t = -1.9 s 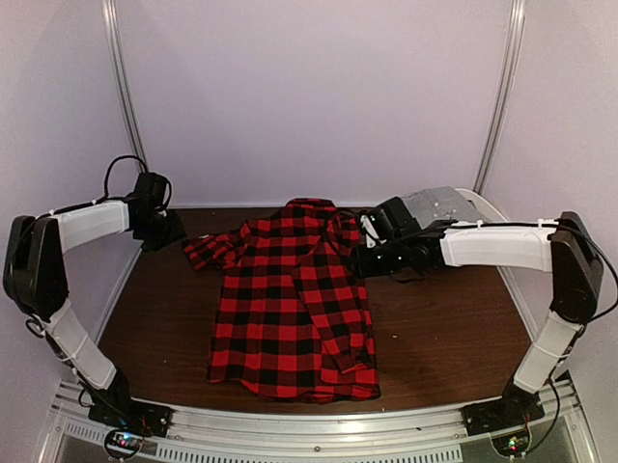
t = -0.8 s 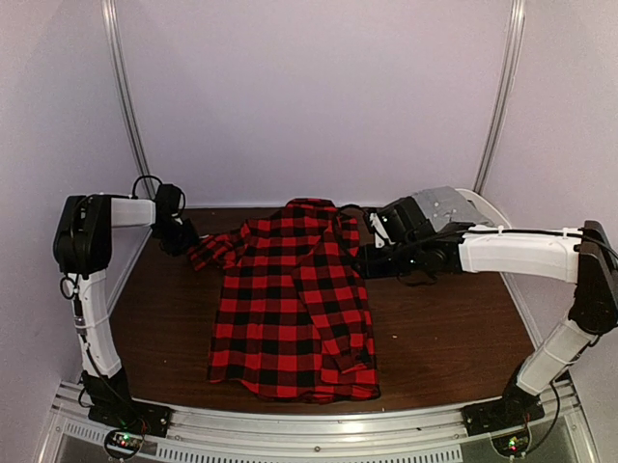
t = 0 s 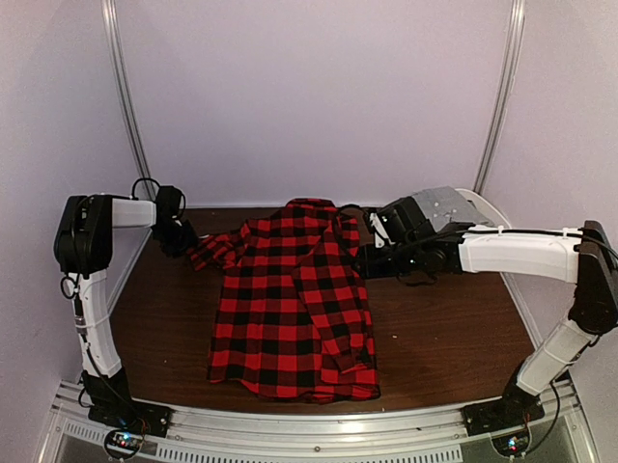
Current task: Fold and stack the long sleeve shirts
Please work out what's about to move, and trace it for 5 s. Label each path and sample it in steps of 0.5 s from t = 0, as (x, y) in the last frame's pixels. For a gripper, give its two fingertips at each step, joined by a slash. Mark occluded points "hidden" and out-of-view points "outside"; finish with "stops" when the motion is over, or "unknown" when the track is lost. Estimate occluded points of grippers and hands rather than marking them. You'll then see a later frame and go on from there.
robot's left gripper: (186, 253)/(197, 246) (194, 250)/(194, 250) (196, 226)/(197, 226) (234, 233)/(235, 233) (264, 262)/(264, 262) (274, 275)/(274, 275) (264, 294)/(275, 292) (240, 307)/(254, 303) (249, 318)/(262, 314) (264, 302)/(264, 302) (269, 292)/(269, 292)
robot's right gripper: (351, 265)/(366, 265) (351, 266)/(365, 265) (348, 269)/(363, 268) (327, 259)/(343, 258) (300, 266)/(320, 267) (290, 272)/(311, 274) (302, 294)/(326, 292) (284, 295)/(310, 282) (294, 306)/(319, 291) (289, 308)/(315, 288) (275, 325)/(302, 297)

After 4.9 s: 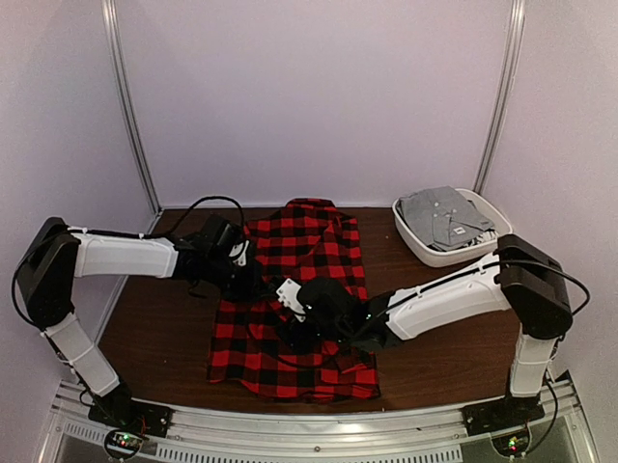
red and black plaid shirt: (295, 307) (295, 307) (295, 307) (295, 307) (294, 306) (294, 304) (294, 303) (295, 301) (295, 299) (304, 296) (315, 294)
robot's left gripper: (270, 293)/(270, 293) (266, 290)/(266, 290) (260, 288)/(260, 288) (246, 276)/(260, 269) (209, 334)/(224, 327) (208, 371)/(226, 366) (201, 375)/(218, 372) (201, 377)/(215, 374) (206, 369)/(206, 369) (229, 339)/(229, 339) (283, 353)/(283, 353)
robot's right gripper: (276, 328)/(303, 299) (282, 321)/(303, 301) (284, 298)/(286, 297) (277, 292)/(277, 292) (284, 263)/(284, 263) (281, 230)/(281, 230) (292, 226)/(292, 226) (292, 229)/(292, 229) (296, 204)/(296, 203) (337, 161)/(337, 161) (383, 154)/(384, 154)

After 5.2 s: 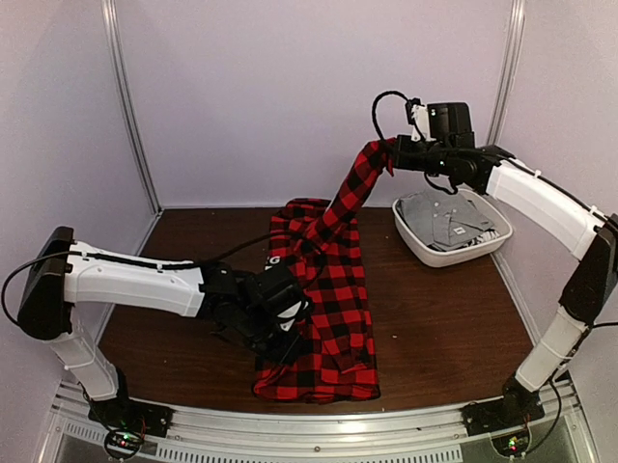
red and black plaid shirt: (320, 293) (321, 296) (321, 297) (321, 292) (320, 291) (318, 294) (316, 306) stops
robot's left gripper: (294, 360)/(294, 360) (302, 366)/(303, 366) (302, 337)/(315, 340) (298, 238)/(307, 235) (314, 247)/(321, 245) (321, 247)/(328, 244) (291, 251)/(298, 248) (272, 243)/(279, 240) (264, 248)/(272, 245) (257, 267)/(264, 264) (256, 270)/(264, 267)
robot's right gripper: (393, 150)/(393, 150) (392, 168)/(392, 168) (389, 200)/(389, 200) (393, 178)/(393, 178) (382, 167)/(382, 168) (369, 175)/(370, 175) (331, 235)/(331, 235) (307, 315)/(307, 315) (301, 333)/(302, 332) (292, 350)/(293, 350) (283, 357)/(300, 350)

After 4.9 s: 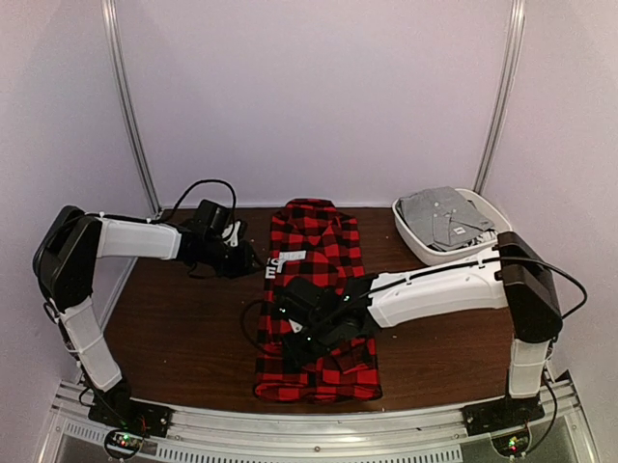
robot's left gripper: (255, 270)/(263, 268) (268, 256)/(275, 254) (291, 228)/(298, 226) (290, 229)/(297, 228) (278, 214)/(285, 212) (269, 216)/(276, 213) (261, 258)/(269, 255) (257, 283)/(265, 280) (257, 298)/(265, 295) (270, 325)/(279, 323) (284, 348)/(293, 347)
robot's right gripper: (285, 357)/(298, 352) (304, 255)/(319, 255) (298, 246)/(304, 247) (315, 257)/(319, 258) (317, 260)/(322, 262) (312, 235)/(317, 237) (319, 233)/(322, 235) (318, 225)/(324, 229) (331, 215)/(340, 221) (344, 269)/(354, 273) (352, 327)/(363, 328)

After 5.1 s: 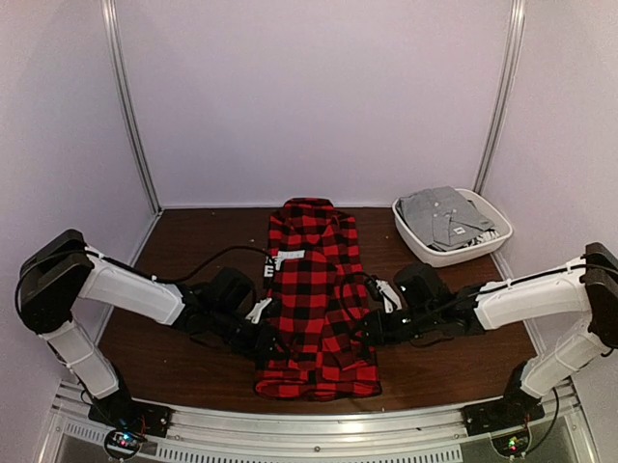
red and black plaid shirt: (316, 304) (316, 304) (316, 304) (316, 304) (316, 304) (314, 306) (311, 310) (311, 310) (311, 310) (311, 304) (311, 282)
robot's left gripper: (280, 356)/(289, 355) (267, 360)/(277, 359) (247, 363)/(260, 362) (257, 366)/(268, 364) (265, 369)/(271, 367) (266, 371)/(266, 371) (252, 378)/(259, 376) (255, 372)/(265, 368) (260, 372)/(262, 371) (262, 361)/(262, 361) (263, 305)/(263, 305)
robot's right gripper: (349, 337)/(361, 336) (359, 363)/(371, 362) (373, 365)/(387, 365) (371, 362)/(383, 364) (367, 360)/(376, 362) (369, 365)/(371, 365) (367, 372)/(374, 374) (365, 367)/(373, 371) (364, 372)/(367, 373) (360, 360)/(360, 360) (356, 294)/(356, 294)

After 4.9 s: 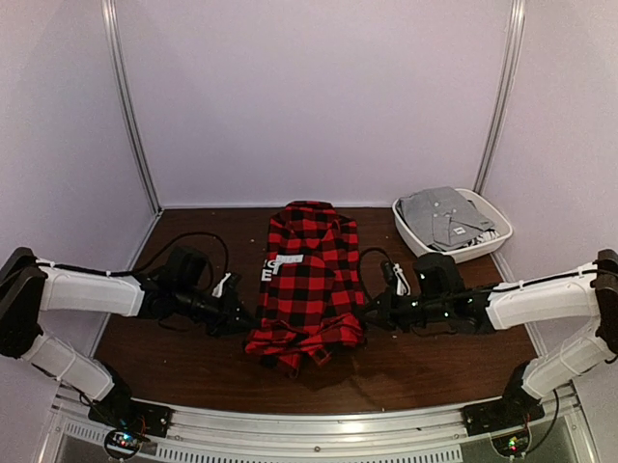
red and black plaid shirt: (311, 287) (312, 271) (312, 267) stops
robot's left gripper: (259, 326)/(259, 326) (271, 284)/(271, 284) (270, 283)/(272, 281) (257, 266)/(276, 250) (248, 283)/(263, 275) (259, 293)/(271, 288) (282, 264)/(288, 262) (279, 253)/(287, 249) (273, 244)/(283, 240) (287, 258)/(294, 256) (283, 258)/(289, 256)
robot's right gripper: (356, 315)/(356, 315) (352, 274)/(353, 274) (355, 270)/(355, 271) (355, 253)/(372, 264) (324, 260)/(330, 261) (302, 272)/(304, 272) (307, 258)/(314, 258) (318, 242)/(330, 242) (316, 275)/(327, 276) (324, 259)/(338, 261) (337, 261)/(348, 263)

